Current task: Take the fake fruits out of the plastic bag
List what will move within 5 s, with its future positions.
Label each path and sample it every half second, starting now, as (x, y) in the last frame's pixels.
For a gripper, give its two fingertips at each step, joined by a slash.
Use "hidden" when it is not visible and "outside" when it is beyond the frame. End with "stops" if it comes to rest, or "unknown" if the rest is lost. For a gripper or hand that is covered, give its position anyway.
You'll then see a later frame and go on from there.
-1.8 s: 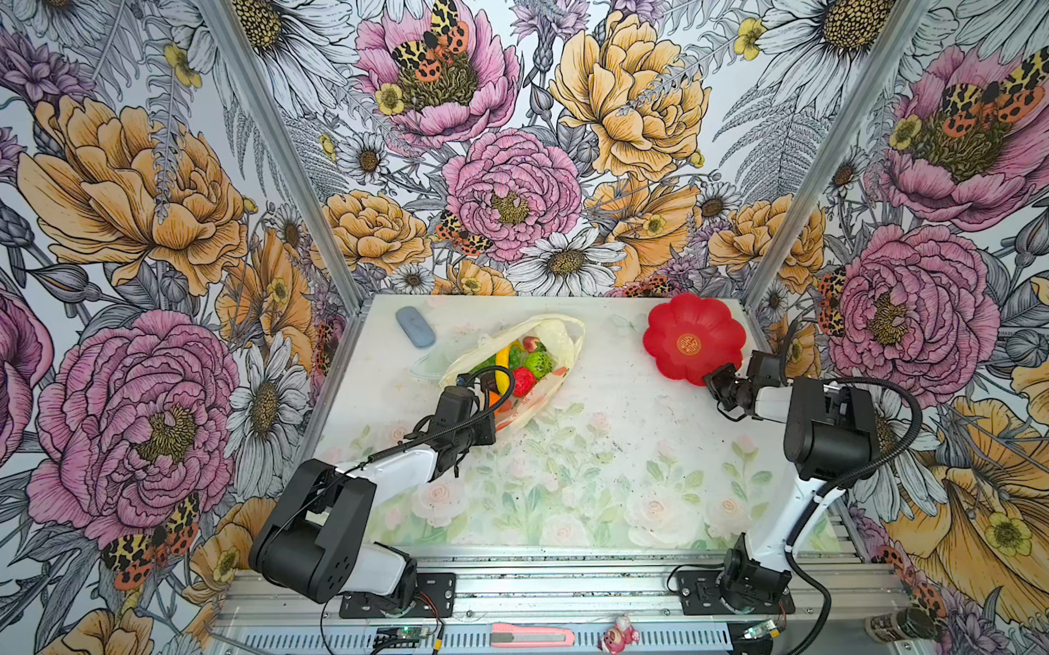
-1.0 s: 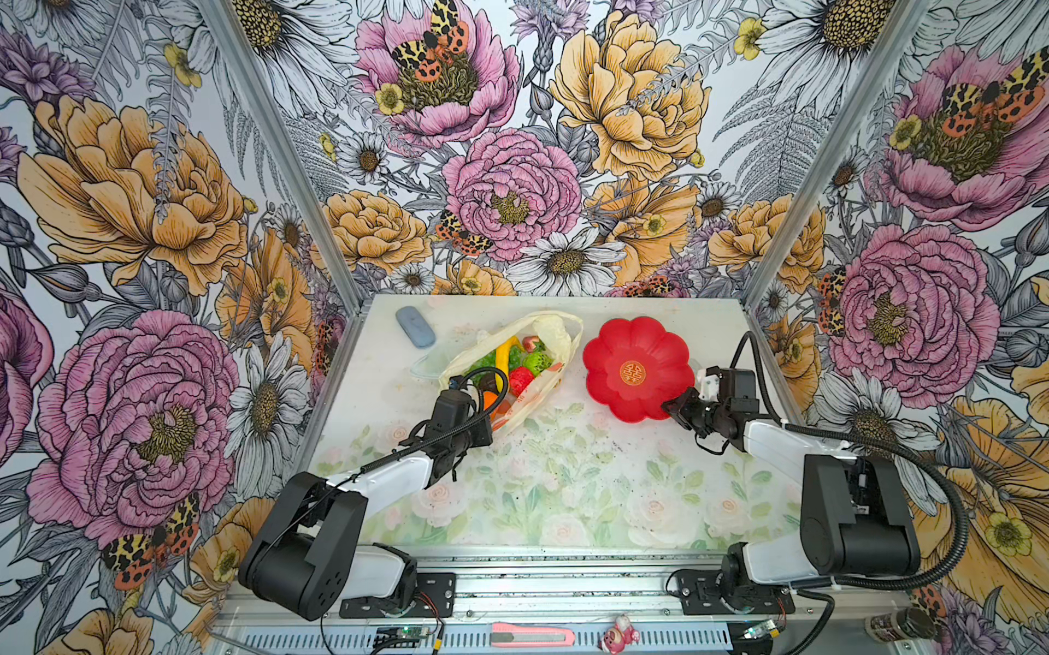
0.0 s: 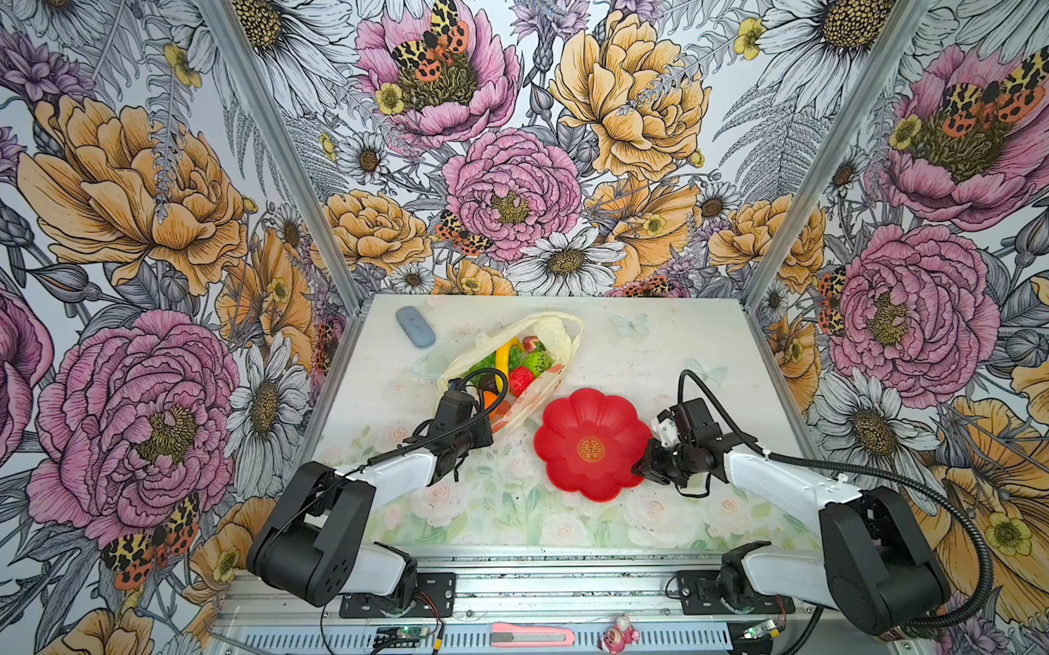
robot's left gripper: (485, 424)/(485, 424) (485, 423)/(485, 423) (486, 423)/(486, 423) (497, 427)/(497, 427) (493, 441)/(493, 441) stops
robot's right gripper: (633, 471)/(633, 471) (623, 463)/(631, 466) (624, 415)/(644, 420) (564, 365)/(590, 366) (521, 360)/(545, 359) (521, 365)/(547, 365) (517, 367)/(545, 366) (523, 364)/(546, 363) (524, 364)/(546, 363) (526, 360)/(548, 359) (533, 370)/(556, 368)

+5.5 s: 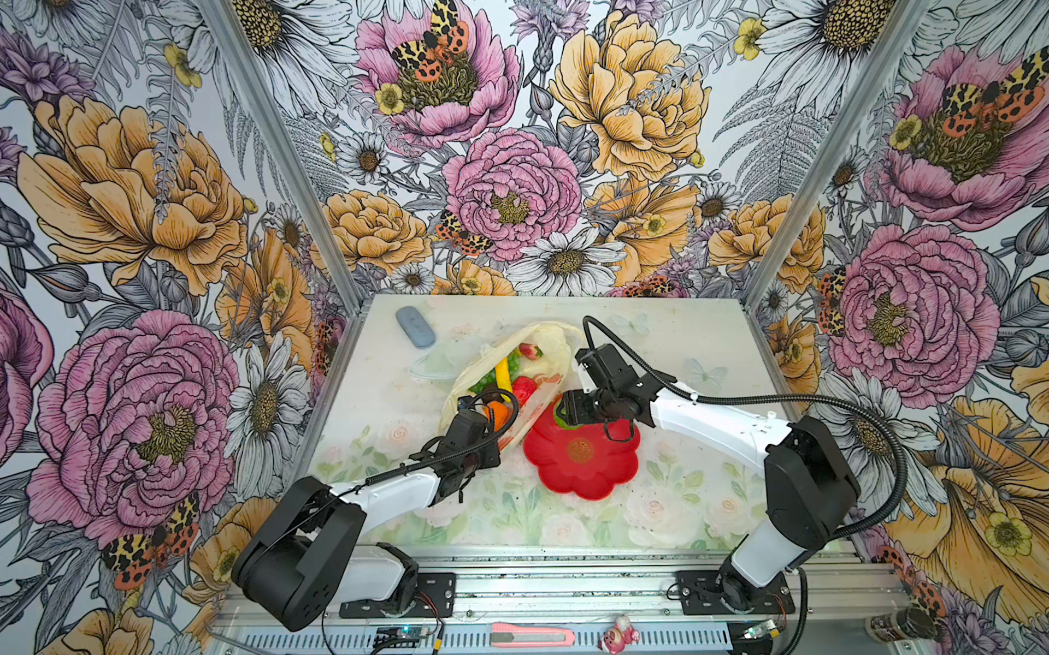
bumpy green fruit: (567, 414) (581, 422) (594, 428) (610, 429) stops
robot's left gripper: (491, 443)/(491, 443) (490, 441)/(490, 441) (489, 441)/(489, 441) (487, 440)/(487, 440) (486, 441)/(489, 441) (483, 441)/(491, 440) (477, 437)/(493, 434) (457, 433)/(479, 424) (467, 428)/(478, 423) (472, 441)/(475, 440) (473, 441)/(476, 440)
robot's right gripper: (560, 412)/(582, 410) (572, 420)/(593, 421) (588, 423)/(609, 427) (603, 424)/(624, 429) (605, 425)/(629, 431) (606, 418)/(636, 425) (549, 382)/(576, 382) (500, 419)/(523, 414) (487, 407)/(511, 405) (481, 420)/(507, 419) (477, 418)/(506, 416)

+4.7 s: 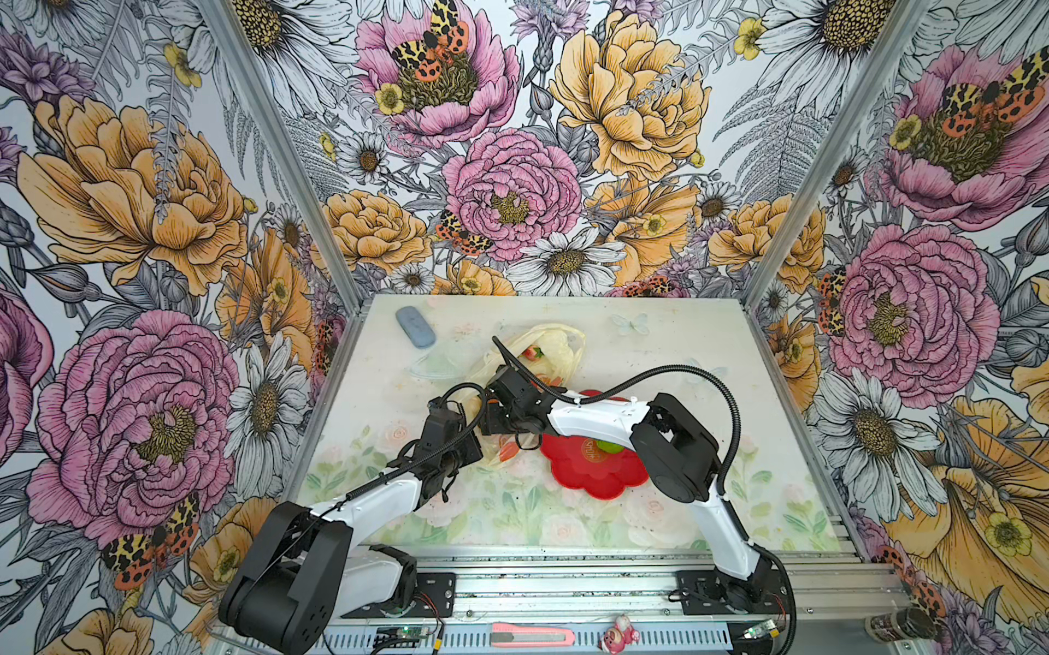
fake orange: hidden hidden hidden (490, 419) (490, 419) (502, 411) (539, 415) (567, 434) (571, 441) (570, 444) (577, 448)
robot's right gripper: (480, 421)/(505, 420) (481, 413)/(510, 412) (477, 411)/(508, 410) (472, 408)/(501, 407) (478, 411)/(496, 410) (494, 405)/(509, 407) (532, 398)/(545, 403) (567, 424)/(579, 431) (566, 428)/(577, 435) (569, 432)/(581, 442) (578, 438)/(592, 451)

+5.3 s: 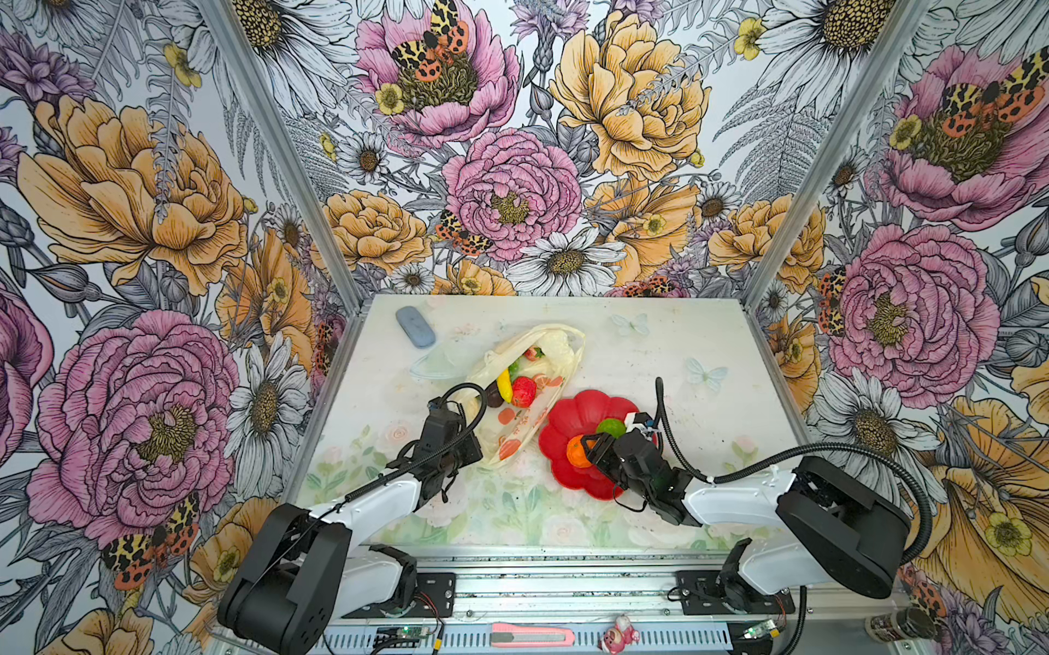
fake orange: (580, 450) (588, 458) (592, 462) stops
fake red apple: (523, 391) (523, 391) (523, 391) (523, 391) (523, 391) (523, 391) (523, 391) (524, 390) (530, 393) (540, 399) (549, 404)
robot's right gripper: (583, 440)/(598, 453) (597, 443)/(611, 456) (597, 438)/(613, 449) (563, 400)/(582, 407) (517, 387)/(541, 391) (515, 387)/(538, 393) (513, 388)/(537, 396) (511, 379)/(534, 389) (512, 381)/(531, 389) (519, 377)/(537, 384) (539, 400)/(560, 398)

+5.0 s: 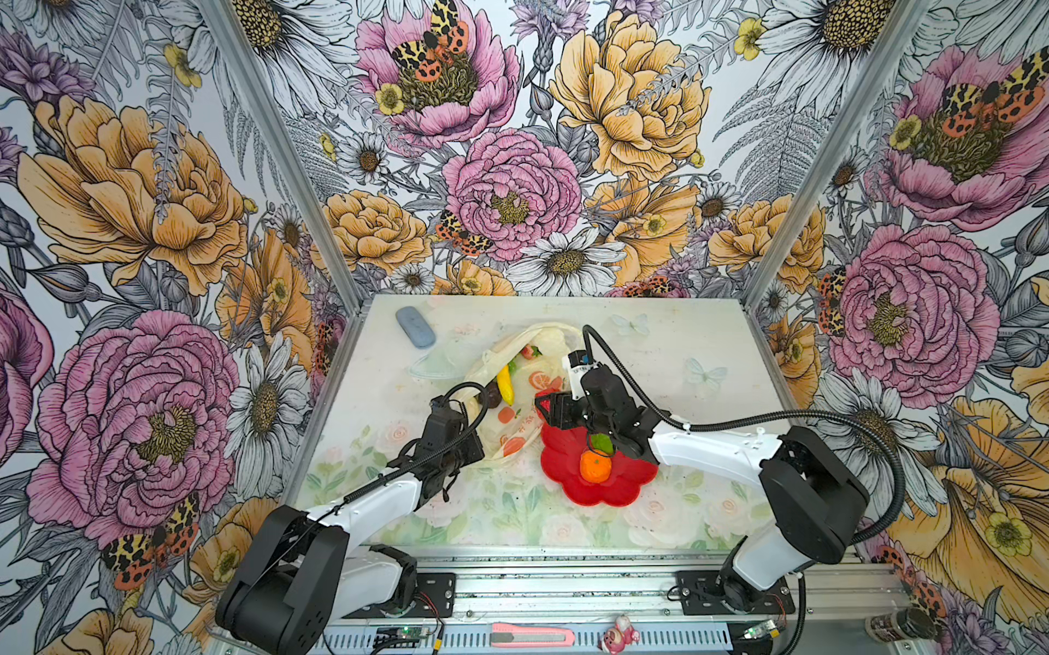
fake red apple: (549, 404) (600, 434) (624, 449) (628, 454) (626, 456) (624, 459) stops
robot's right gripper: (539, 400)/(560, 398) (591, 429)/(614, 423) (613, 448)/(636, 443) (616, 452)/(640, 446) (613, 453)/(639, 446) (610, 455)/(638, 447) (605, 441)/(640, 432) (564, 401)/(594, 400) (494, 404)/(518, 403) (473, 406)/(495, 407) (473, 402)/(495, 403)

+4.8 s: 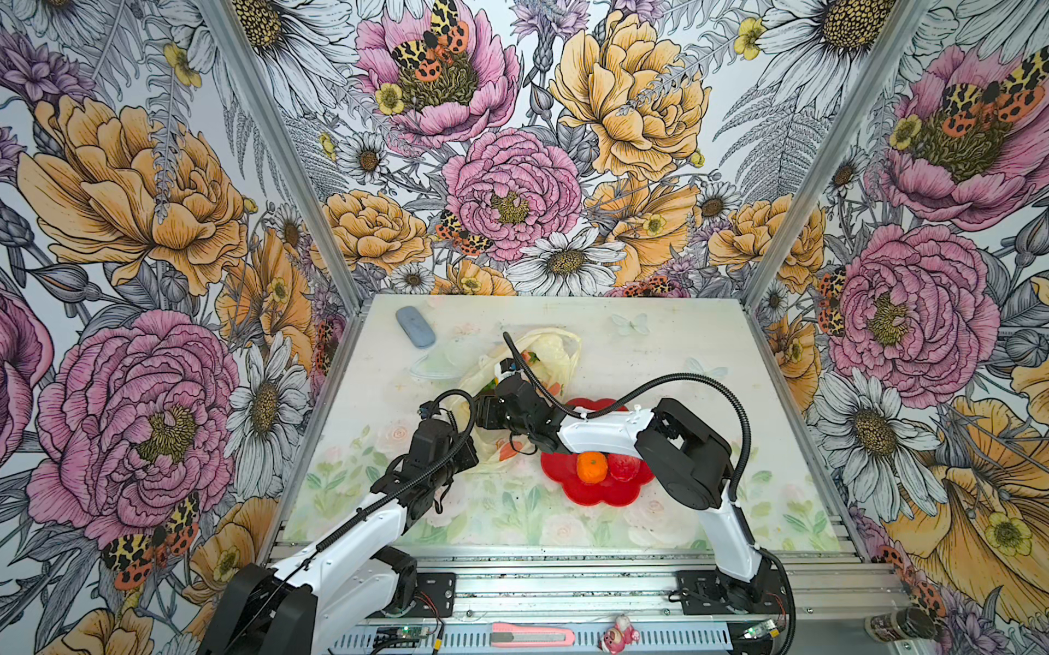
dark brown fruit: (487, 403) (487, 403) (487, 403) (487, 403) (489, 403) (494, 403) (518, 409) (548, 421) (555, 425) stops
robot's right gripper: (472, 404)/(494, 405) (473, 398)/(496, 398) (476, 392)/(503, 391) (476, 398)/(503, 397) (480, 397)/(503, 397) (483, 395)/(505, 396) (504, 403)/(525, 406) (538, 419)/(558, 426) (543, 424)/(561, 433) stops

